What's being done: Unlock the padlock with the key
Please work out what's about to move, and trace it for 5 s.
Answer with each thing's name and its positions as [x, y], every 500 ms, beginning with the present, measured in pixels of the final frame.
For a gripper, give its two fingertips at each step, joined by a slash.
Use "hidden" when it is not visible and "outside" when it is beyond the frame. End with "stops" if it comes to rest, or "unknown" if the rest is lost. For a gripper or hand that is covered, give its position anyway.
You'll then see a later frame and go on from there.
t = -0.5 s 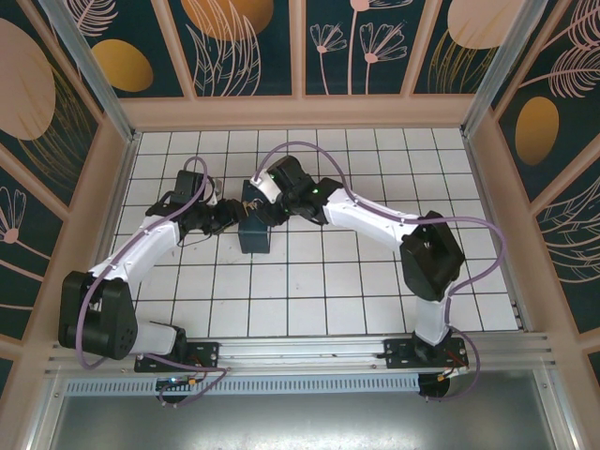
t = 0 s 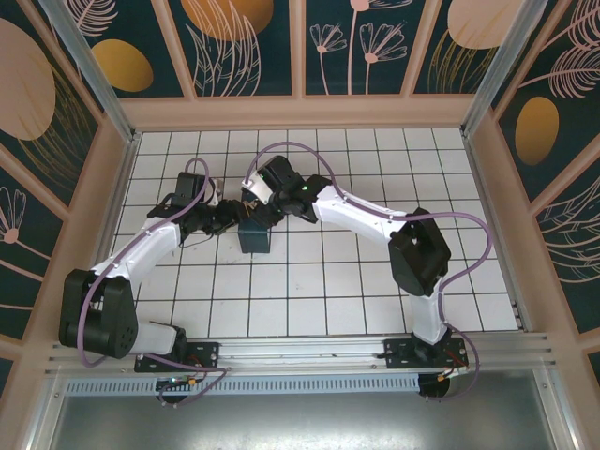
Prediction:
small metal keys: hidden hidden hidden [267, 214] [262, 214] [258, 215] [258, 214] [261, 213] [263, 213] [271, 215] [310, 226]
robot's right gripper: [258, 216]/[268, 202] [265, 213]/[272, 205] [263, 204]/[270, 202] [260, 203]/[265, 206] [247, 189]/[252, 192] [248, 181]/[261, 186] [249, 190]/[262, 193] [255, 192]/[269, 195] [258, 197]/[274, 198] [261, 197]/[267, 198] [313, 210]/[317, 211]

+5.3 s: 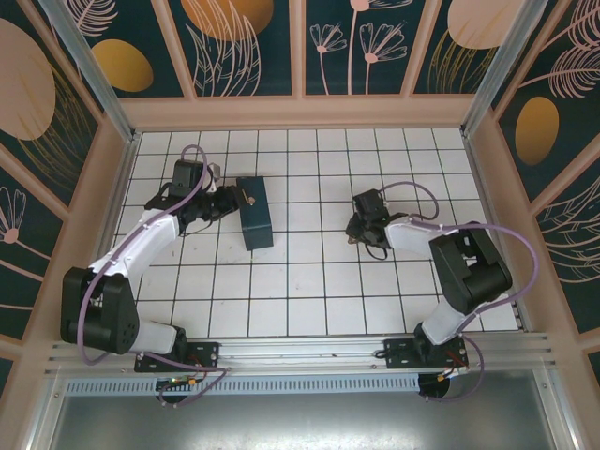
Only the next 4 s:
robot's left gripper: [234, 204]/[243, 199] [235, 201]/[245, 196] [238, 201]/[247, 195] [241, 196]/[249, 190] [241, 201]/[249, 195] [219, 198]/[235, 189] [168, 196]/[200, 182] [157, 214]/[190, 206] [153, 211]/[187, 202]
robot's right gripper: [354, 228]/[364, 232] [318, 192]/[318, 192] [268, 222]/[268, 222] [257, 216]/[261, 217] [286, 211]/[295, 213] [293, 210]/[312, 211] [370, 186]/[402, 191] [413, 211]/[444, 221] [408, 203]/[439, 209]

